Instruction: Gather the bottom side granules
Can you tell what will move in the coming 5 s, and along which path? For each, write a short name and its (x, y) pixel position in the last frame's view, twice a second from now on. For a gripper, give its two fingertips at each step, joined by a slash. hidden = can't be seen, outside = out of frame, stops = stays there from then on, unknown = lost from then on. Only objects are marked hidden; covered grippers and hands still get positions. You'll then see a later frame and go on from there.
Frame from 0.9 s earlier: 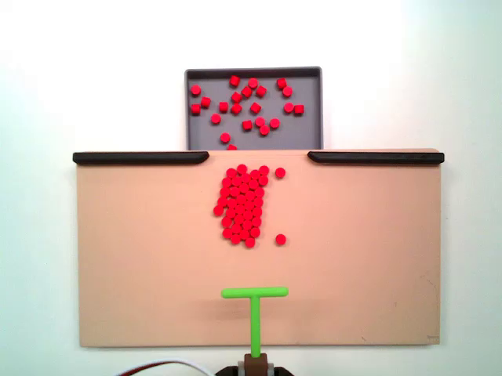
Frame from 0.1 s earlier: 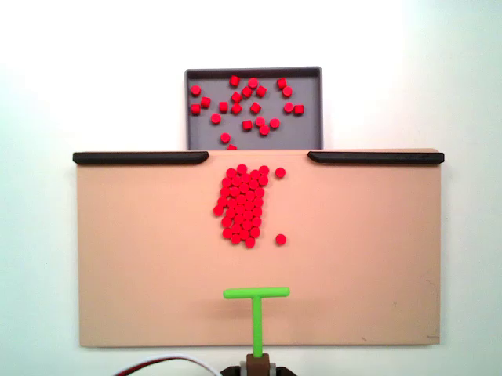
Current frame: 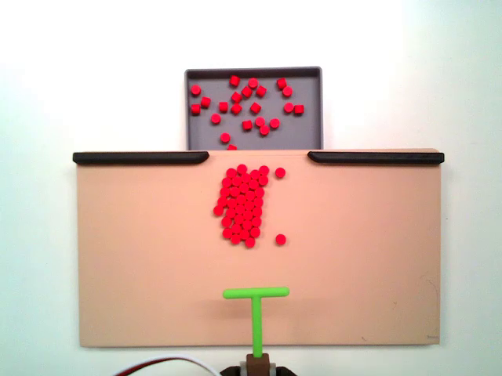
green T-shaped pusher: (257, 331) (259, 331) (259, 331) (260, 331) (266, 330) (270, 327) (261, 321) (259, 312) (257, 304) (257, 296) (257, 290)
black robot gripper: (243, 363)/(273, 364) (246, 363)/(275, 364) (246, 363)/(275, 364) (246, 363)/(276, 365) (251, 362)/(281, 364) (254, 357)/(284, 360) (246, 348)/(274, 351) (245, 336)/(272, 339) (244, 325)/(270, 327) (244, 317)/(270, 319) (245, 311)/(270, 313)

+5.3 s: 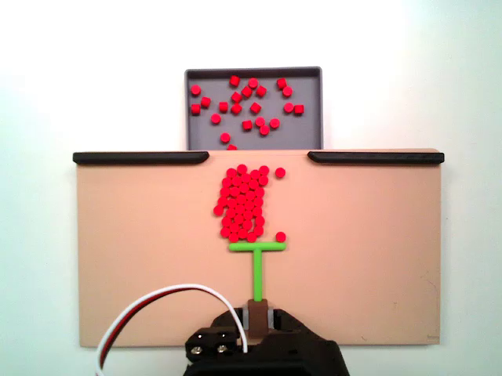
green T-shaped pusher: (257, 287) (262, 275) (264, 262) (264, 249) (264, 248) (264, 248) (263, 297) (258, 348) (248, 354) (248, 349) (246, 349)
cluster of red granules: (244, 204) (244, 200) (243, 194) (242, 190) stops
black robot gripper: (246, 309)/(271, 310) (249, 295)/(274, 297) (250, 282)/(275, 285) (249, 269)/(275, 272) (249, 268)/(275, 271) (249, 267)/(275, 270) (249, 305)/(275, 309) outside outside outside outside

